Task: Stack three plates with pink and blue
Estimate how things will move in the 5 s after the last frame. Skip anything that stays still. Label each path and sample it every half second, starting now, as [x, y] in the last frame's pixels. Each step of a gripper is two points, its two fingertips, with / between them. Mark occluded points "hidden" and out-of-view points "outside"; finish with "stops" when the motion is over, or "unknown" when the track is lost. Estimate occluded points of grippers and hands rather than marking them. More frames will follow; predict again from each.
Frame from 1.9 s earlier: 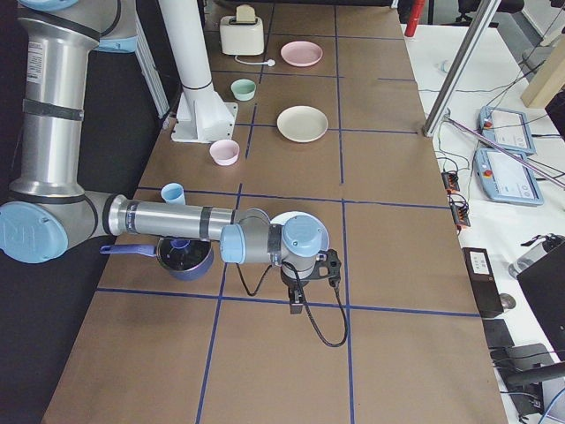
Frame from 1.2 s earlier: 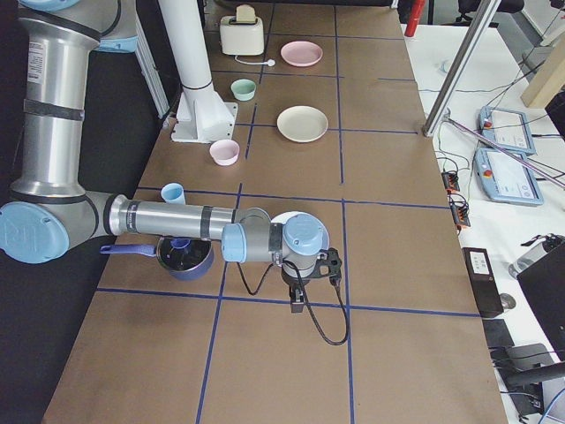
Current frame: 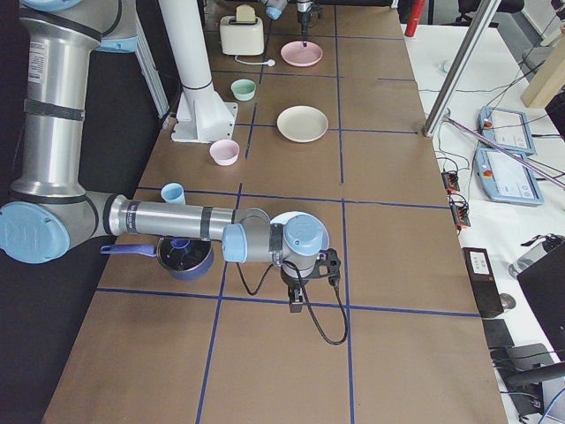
pink plate: [301, 54] [302, 56] [303, 69] [305, 88] [307, 107] [305, 115] [303, 120] stops
left gripper: [296, 312]/[296, 306] [296, 312]/[296, 306] [296, 312]/[296, 306] [295, 312]/[295, 306] [295, 313]/[295, 306] [298, 310]/[298, 304] [301, 307]/[301, 301] [303, 302]/[303, 295] [301, 293]/[301, 285] [299, 283]/[299, 275] [294, 280]/[294, 270]
right gripper: [305, 47]/[305, 42] [303, 46]/[303, 42] [303, 57]/[303, 54] [304, 75]/[304, 72] [305, 94]/[305, 90] [309, 90]/[309, 86] [313, 82]/[313, 78] [315, 78]/[315, 73] outside outside outside

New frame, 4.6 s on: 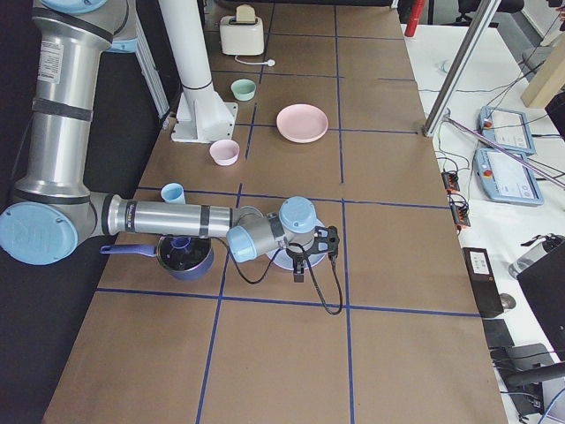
blue plate: [297, 240] [296, 238] [294, 235] [296, 226] [305, 199] [316, 161] [310, 144] [305, 126] [303, 122] stops
left gripper: [298, 282]/[298, 274] [293, 279]/[294, 270] [288, 277]/[289, 266] [289, 264]/[290, 254] [299, 231]/[300, 221] [310, 190]/[310, 181] [306, 168]/[306, 161] [302, 146]/[302, 140] [306, 173]/[306, 167] [312, 211]/[312, 205] [318, 250]/[318, 243]

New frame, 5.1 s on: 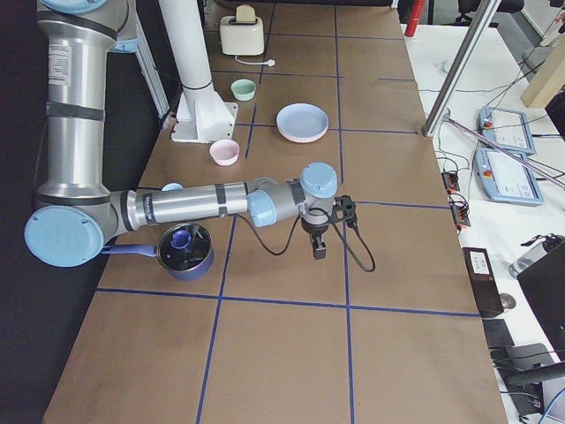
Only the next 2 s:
left gripper: [320, 259]/[320, 252] [305, 278]/[305, 271] [290, 298]/[290, 291] [283, 307]/[283, 300] [284, 305]/[284, 298]

